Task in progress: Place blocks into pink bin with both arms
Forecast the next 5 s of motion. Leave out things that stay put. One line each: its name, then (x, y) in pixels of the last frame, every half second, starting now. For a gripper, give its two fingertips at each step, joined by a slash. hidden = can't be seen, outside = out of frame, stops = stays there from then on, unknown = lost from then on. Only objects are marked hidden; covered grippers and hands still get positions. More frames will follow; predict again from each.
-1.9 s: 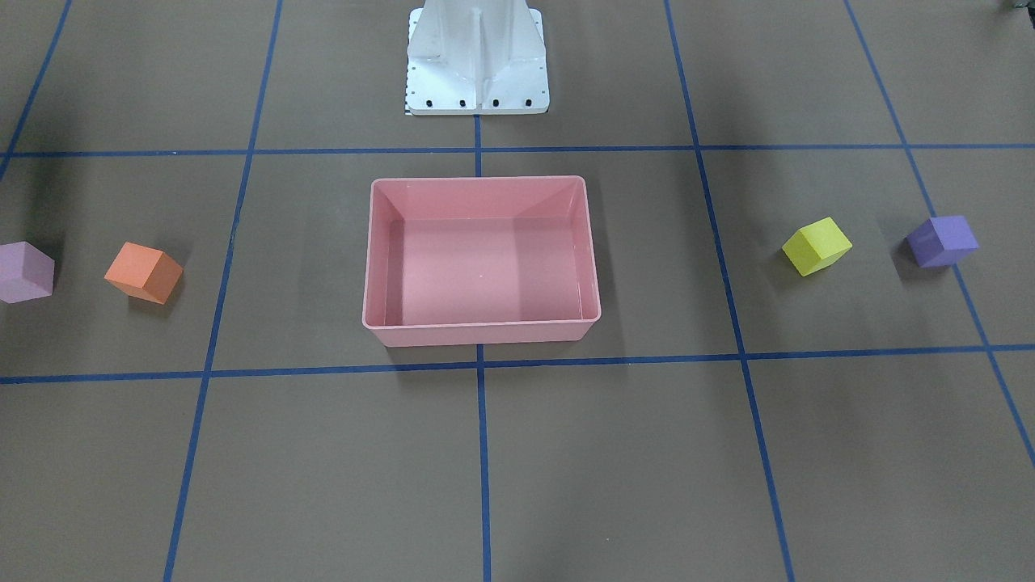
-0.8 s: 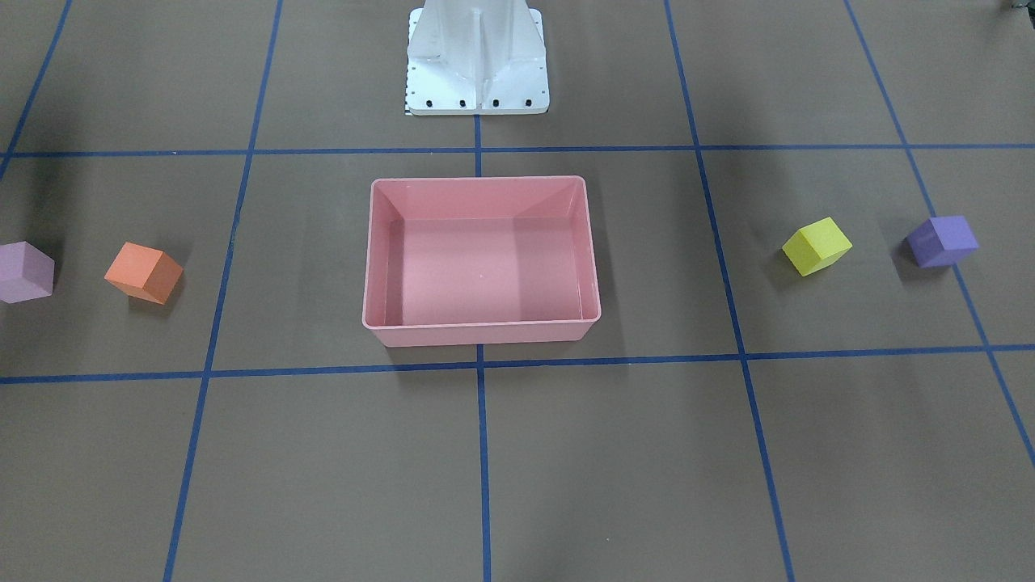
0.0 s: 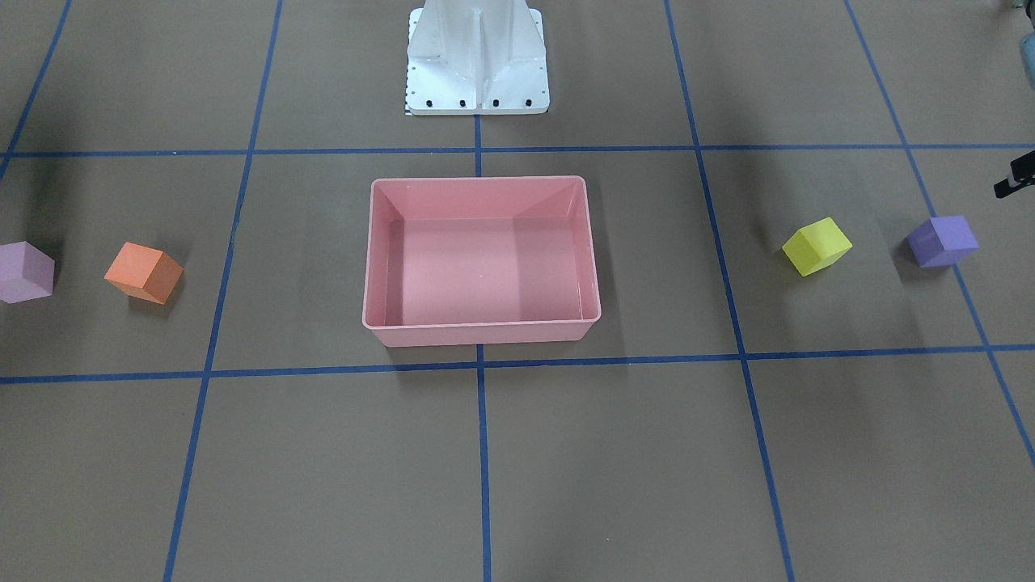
purple block: (941, 241) (941, 241) (941, 241) (943, 241) (945, 241) (898, 236) (789, 224) (679, 213) (583, 211) (524, 225) (495, 251)
robot's left gripper: outside/(999, 193) (1019, 229)/(970, 224) (989, 237)/(941, 235) (982, 234)/(934, 233) (975, 237)/(931, 235) (955, 242)/(924, 240) (904, 220)/(874, 216) (738, 211)/(707, 209) (567, 210)/(533, 211) (578, 206)/(527, 207) (704, 190)/(646, 188)

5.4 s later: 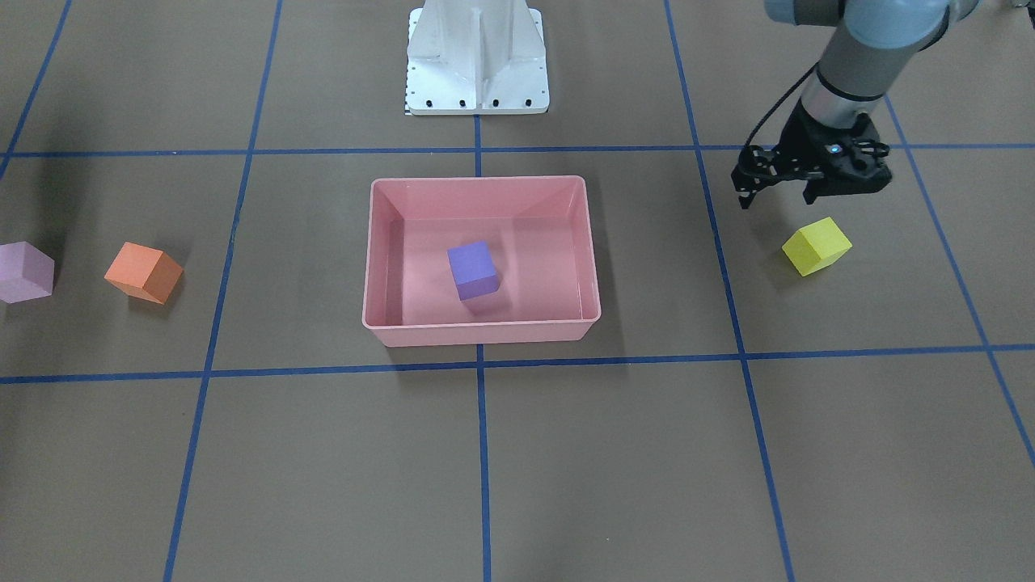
yellow block: (817, 246) (817, 246) (817, 246) (816, 246) (815, 247) (804, 245) (750, 232) (687, 224) (600, 229) (513, 234) (501, 234)
robot's left gripper: (799, 203)/(740, 206) (857, 225)/(802, 234) (858, 248)/(808, 258) (854, 255)/(807, 265) (844, 256)/(798, 265) (828, 256)/(790, 263) (795, 241)/(763, 245) (678, 223)/(641, 232) (561, 206)/(513, 219) (639, 195)/(580, 201) (851, 221)/(785, 214)
robot's right gripper: outside outside outside outside outside outside outside outside outside (16, 264)/outside (120, 272)/(58, 278)

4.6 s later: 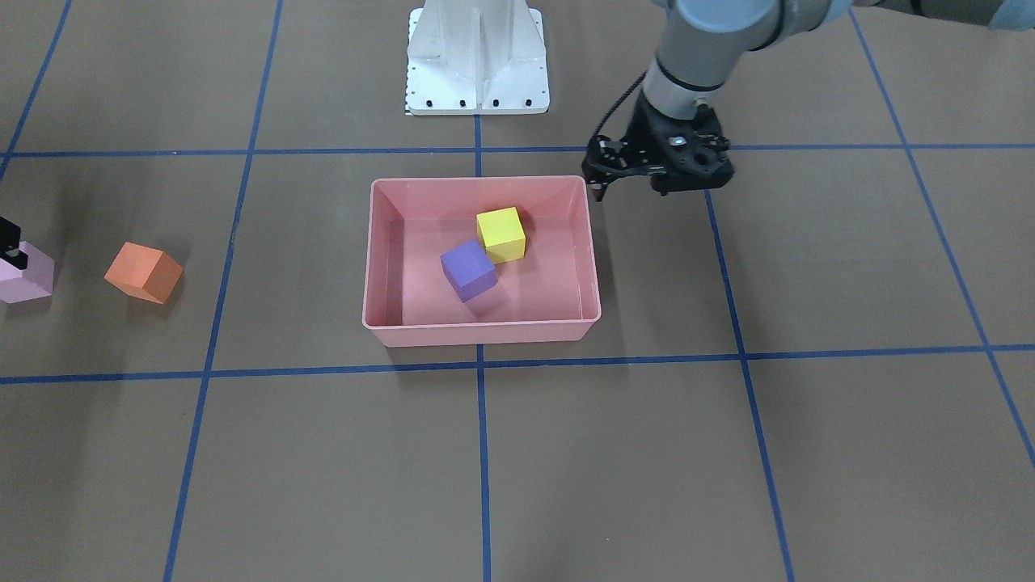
orange block: (144, 273) (144, 273) (144, 273) (143, 274) (141, 278) (141, 278) (142, 278) (154, 277) (166, 276) (220, 265) (337, 241)
robot's left gripper: (663, 196)/(603, 200) (876, 224)/(809, 215) (940, 232)/(871, 219) stops
robot's right gripper: (30, 265)/outside (132, 272)/(70, 276) (148, 272)/(88, 268) (159, 269)/(100, 263) (163, 260)/(104, 255) (157, 258)/(97, 253) (163, 269)/(104, 263) (170, 273)/(112, 267) (180, 278)/(140, 275) (235, 267)/(196, 268) (382, 238)/(344, 238)

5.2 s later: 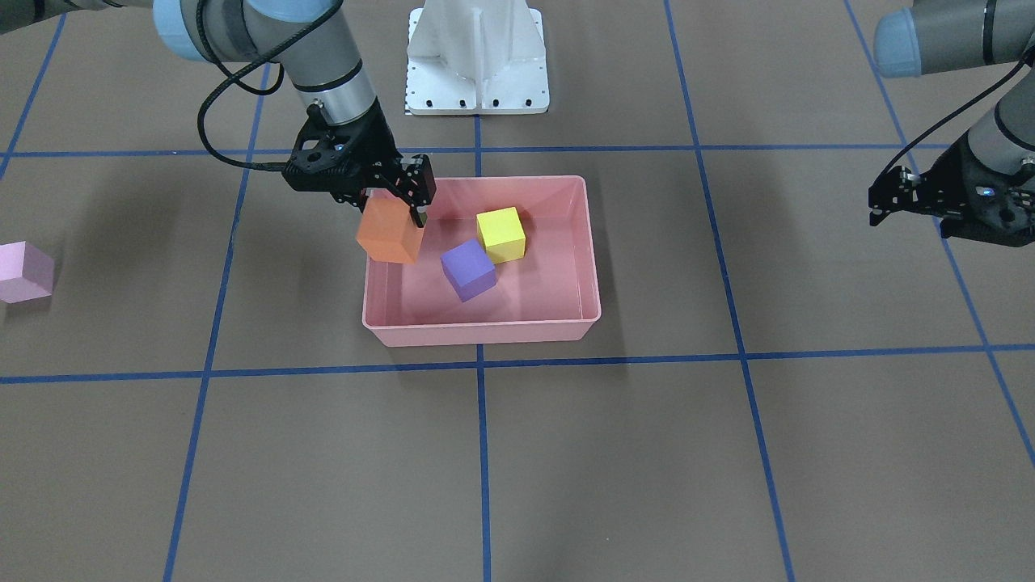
orange block: (391, 230) (416, 233) (441, 236) stops
robot's right gripper: (417, 226)/(375, 225) (400, 233)/(340, 228) (251, 271)/(180, 277) (101, 280)/(21, 295) (33, 280)/outside (13, 263)/outside (10, 272)/outside (21, 272)/outside (37, 267)/outside (47, 261)/outside (48, 262)/outside

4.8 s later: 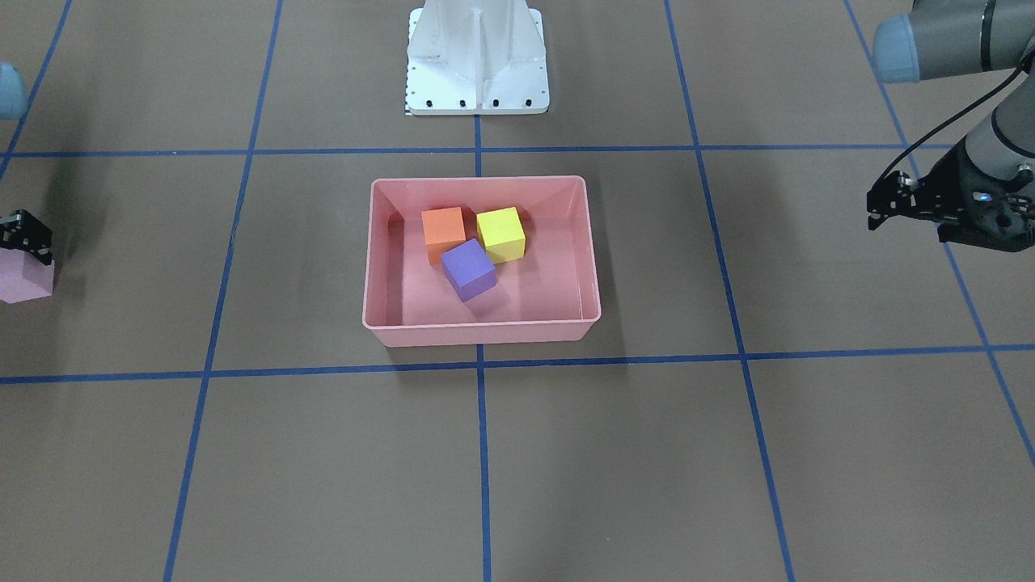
light pink block: (23, 272) (39, 282) (56, 293) (224, 284) (365, 261) (409, 269) (419, 291) (425, 307) stops
robot's left gripper: (939, 238)/(873, 226) (939, 239)/(873, 227) (939, 240)/(873, 229) (939, 241)/(873, 230) (939, 250)/(874, 238) (940, 260)/(875, 248) (940, 259)/(875, 246) (940, 259)/(876, 246) (990, 247)/(924, 241) outside/(1033, 204) outside
robot's right gripper: (48, 260)/outside (51, 271)/(10, 279) (116, 291)/(79, 300) (255, 277)/(221, 285) (403, 250)/(370, 258) (441, 237)/(389, 247) (405, 245)/(347, 249) (276, 280)/(208, 286) (116, 283)/(42, 298) (14, 262)/outside outside

